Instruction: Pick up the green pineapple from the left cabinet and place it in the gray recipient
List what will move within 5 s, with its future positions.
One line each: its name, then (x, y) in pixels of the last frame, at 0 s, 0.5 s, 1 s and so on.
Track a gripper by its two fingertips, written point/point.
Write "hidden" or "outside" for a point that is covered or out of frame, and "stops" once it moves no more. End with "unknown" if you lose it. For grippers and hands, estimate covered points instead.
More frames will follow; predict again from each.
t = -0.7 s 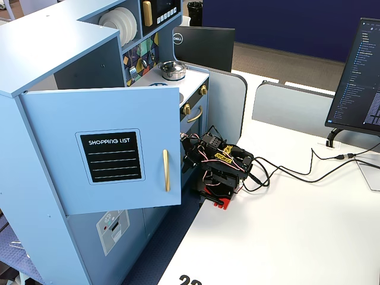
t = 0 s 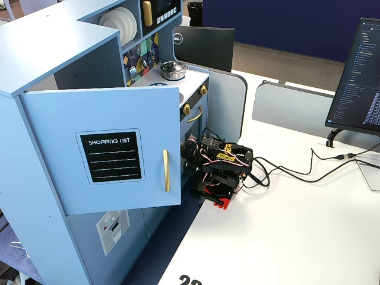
black robot gripper: (176, 178)/(178, 176) (165, 172)/(165, 166) (152, 169)/(150, 158) (139, 169)/(136, 153) (128, 167)/(126, 154) (126, 161)/(124, 152) (137, 142)/(136, 133) (146, 108)/(150, 101) (142, 92)/(150, 85) (134, 106)/(144, 95) (145, 127)/(153, 118)

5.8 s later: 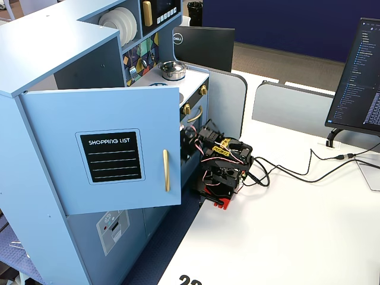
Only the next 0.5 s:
black robot gripper: (173, 163)/(175, 160) (182, 172)/(183, 170)

